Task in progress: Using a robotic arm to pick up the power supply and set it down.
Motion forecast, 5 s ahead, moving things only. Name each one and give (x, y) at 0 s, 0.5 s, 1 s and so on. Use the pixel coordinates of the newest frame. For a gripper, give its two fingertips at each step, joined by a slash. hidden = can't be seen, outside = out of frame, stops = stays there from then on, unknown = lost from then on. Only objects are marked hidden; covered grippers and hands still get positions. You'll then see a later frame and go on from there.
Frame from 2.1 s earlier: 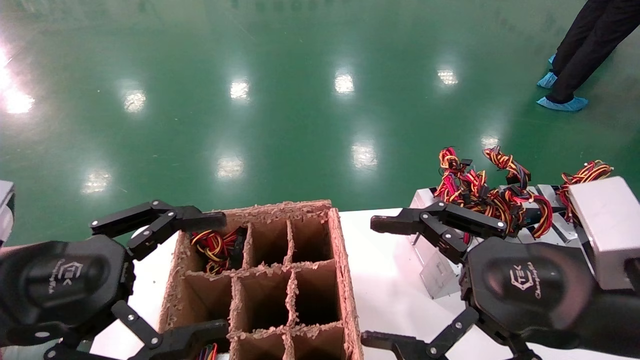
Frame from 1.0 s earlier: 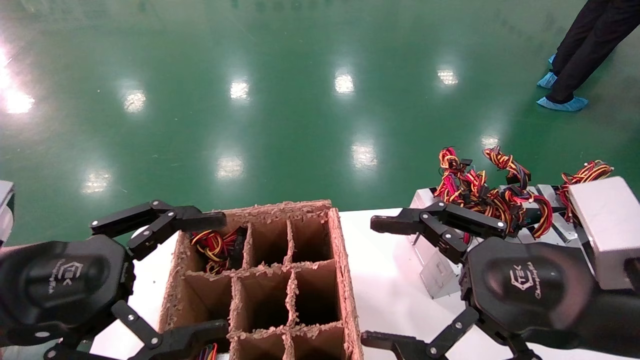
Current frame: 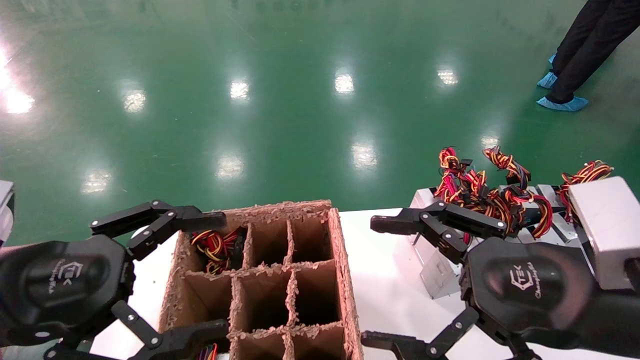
gray power supply with colored cables: (210, 355) (210, 355) (210, 355) (210, 355) (210, 355) (210, 355) (205, 357) (199, 354) (188, 348) (191, 341) (222, 324)
robot's left gripper: (225, 329)/(225, 225) (229, 323)/(228, 228) (239, 302)/(238, 242) (244, 280)/(244, 259) (245, 272)/(244, 267) stops
robot's right gripper: (382, 327)/(386, 238) (364, 330)/(371, 249) (280, 353)/(294, 278) outside/(225, 334) outside/(214, 345) outside/(215, 350) outside outside (179, 343)/(182, 337) (190, 307)/(193, 302) (234, 277)/(236, 272)

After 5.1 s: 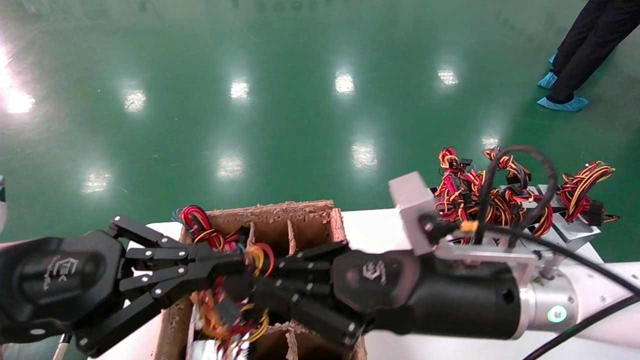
gray power supply with colored cables: (226, 322) (254, 265) (280, 198) (400, 141) (546, 104) (627, 153) hidden hidden hidden hidden (607, 274)
robot's right gripper: (239, 270)/(241, 265) (269, 197)/(270, 193) (307, 102)/(308, 100) outside outside outside outside outside outside outside outside

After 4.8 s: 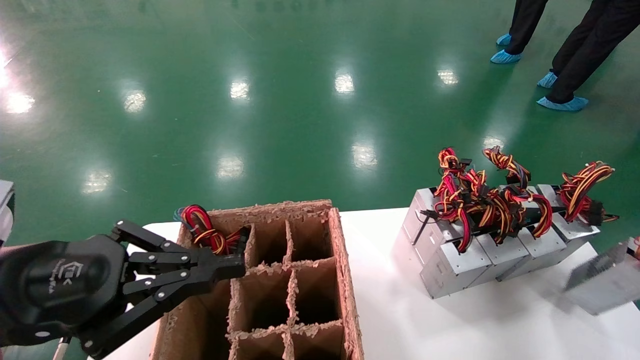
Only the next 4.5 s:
gray power supply with colored cables: (610, 278) (601, 266) (592, 255) (584, 251) (584, 251) (583, 253) (579, 261) stops
robot's right gripper: outside outside outside (629, 201)/(632, 201) (635, 200)/outside (637, 188)/outside (619, 163)/outside (535, 168)/(571, 167) (462, 184)/(492, 169) (408, 224)/(430, 185)

